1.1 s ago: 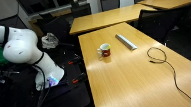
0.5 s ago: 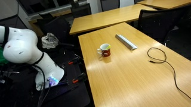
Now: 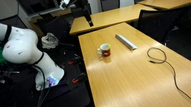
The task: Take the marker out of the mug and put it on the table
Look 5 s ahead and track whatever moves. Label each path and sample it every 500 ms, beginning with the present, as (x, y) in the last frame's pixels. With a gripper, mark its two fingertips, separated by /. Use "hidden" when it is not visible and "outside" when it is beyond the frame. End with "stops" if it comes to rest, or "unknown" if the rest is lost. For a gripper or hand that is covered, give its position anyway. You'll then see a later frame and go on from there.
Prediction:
yellow highlighter marker: (107, 49) (107, 49) (107, 49) (107, 49) (107, 49) (107, 48) (106, 49) (105, 49) (105, 53) (106, 61) (108, 68)
gripper: (93, 26)/(90, 22) (97, 40)/(95, 35) (99, 46)/(99, 41) (104, 47)/(104, 44) (107, 48)/(107, 45) (107, 49)/(107, 48) (107, 45)/(107, 44) (105, 41)/(104, 40) (106, 55)/(104, 54) (105, 65)/(104, 63) (111, 61)/(106, 57)

